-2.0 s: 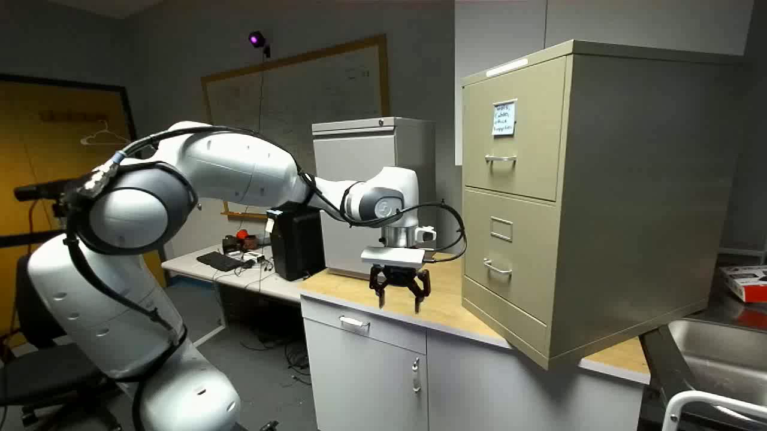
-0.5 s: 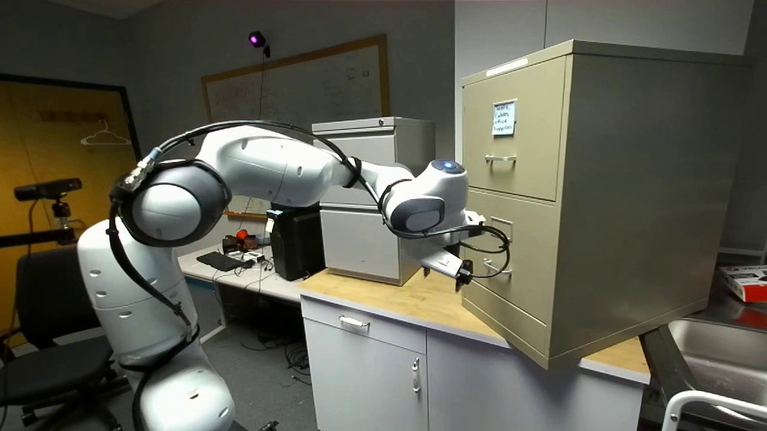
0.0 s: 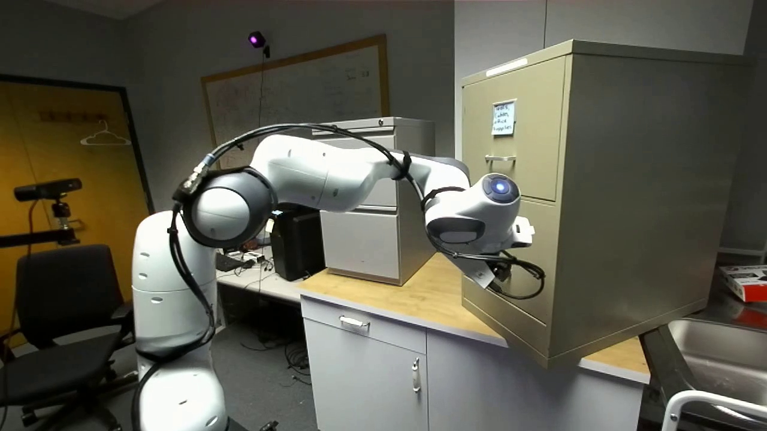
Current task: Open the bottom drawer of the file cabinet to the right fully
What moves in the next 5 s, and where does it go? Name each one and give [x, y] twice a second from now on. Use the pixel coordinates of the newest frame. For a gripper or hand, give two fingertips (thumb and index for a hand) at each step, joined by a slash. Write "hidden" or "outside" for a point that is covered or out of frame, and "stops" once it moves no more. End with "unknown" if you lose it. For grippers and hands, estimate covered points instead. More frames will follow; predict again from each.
human hand: outside outside outside outside outside outside outside [6, 353]/[7, 365] [13, 351]/[15, 363] [25, 348]/[25, 360] [24, 347]/[25, 360]
gripper: [493, 278]/[468, 257] [513, 284]/[491, 259] [517, 291]/[500, 263] [509, 294]/[499, 269] [510, 275]/[505, 268] [500, 244]/[495, 240] [494, 251]/[477, 236] [496, 287]/[479, 262] [498, 303]/[489, 275] [494, 306]/[492, 277] [496, 305]/[496, 275]

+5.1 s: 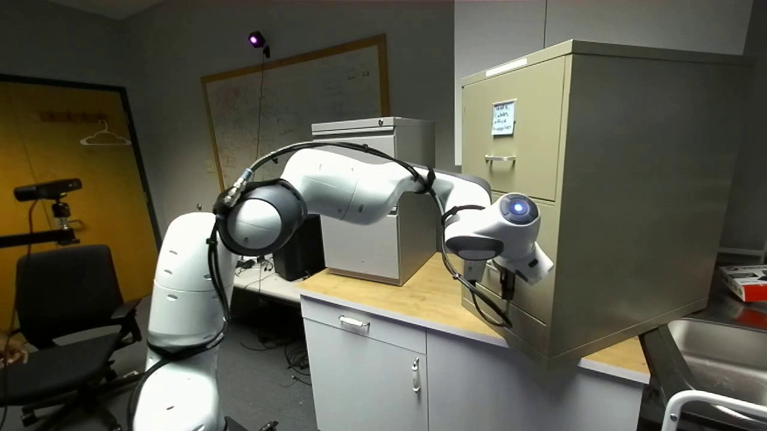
gripper: [505, 295]/[504, 265] [523, 264]/[521, 232] [514, 268]/[515, 238] [503, 279]/[505, 250] [495, 293]/[498, 265] [494, 299]/[497, 270] [497, 286]/[496, 270] [500, 280]/[499, 272] stops

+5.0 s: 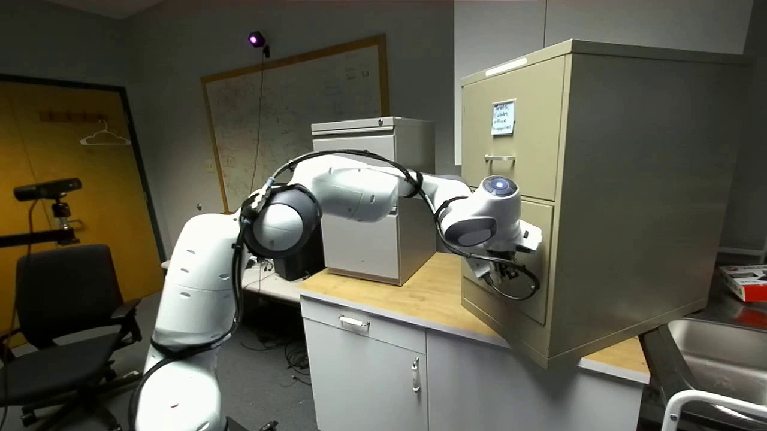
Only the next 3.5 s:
beige file cabinet drawer: [506, 251] [502, 256] [494, 262] [483, 267] [472, 274] [466, 277] stops
gripper: [503, 280]/[498, 273] [489, 284]/[484, 276] [467, 290]/[463, 282] [443, 297]/[439, 288] [412, 309]/[408, 298] [406, 332]/[395, 302] [413, 331]/[400, 299] [415, 328]/[401, 297]

